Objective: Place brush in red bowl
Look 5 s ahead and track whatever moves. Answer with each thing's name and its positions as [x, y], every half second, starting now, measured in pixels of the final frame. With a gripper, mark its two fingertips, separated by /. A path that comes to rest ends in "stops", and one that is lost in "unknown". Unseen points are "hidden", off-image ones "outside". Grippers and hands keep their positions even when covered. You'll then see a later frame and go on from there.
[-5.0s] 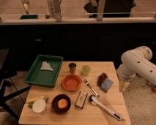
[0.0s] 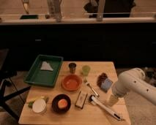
white dish brush: [105, 107] [103, 107] [101, 106] [100, 105] [98, 104] [97, 103] [95, 102] [94, 101] [92, 100] [91, 99] [89, 98]
robot's right gripper: [109, 105]/[111, 88] [108, 108]/[110, 92] [106, 112]/[108, 95] [104, 115]/[106, 98] [103, 116]/[104, 100] [104, 113]/[105, 106] [106, 110]/[106, 108] [105, 107]/[105, 106] [101, 106]/[101, 105] [96, 103]/[96, 102] [90, 101]/[90, 100]

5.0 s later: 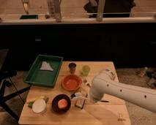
white dish brush: [89, 98] [87, 96] [85, 94] [84, 92] [82, 90] [80, 88] [78, 86] [76, 83] [74, 81] [72, 79] [72, 78]
robot's right gripper: [90, 101]/[90, 100] [86, 98]/[86, 97] [83, 95]/[83, 94] [80, 93]/[80, 91] [78, 91]/[78, 90] [76, 90]/[76, 89] [74, 86]/[74, 85] [73, 83]/[73, 82] [72, 80]/[72, 79] stops

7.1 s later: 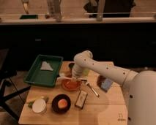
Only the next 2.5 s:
robot's right gripper: [72, 81]/[72, 80] [72, 82]/[72, 81] [72, 82]/[72, 81] [72, 82]/[72, 81] [72, 82]/[72, 81] [71, 86]/[72, 78]

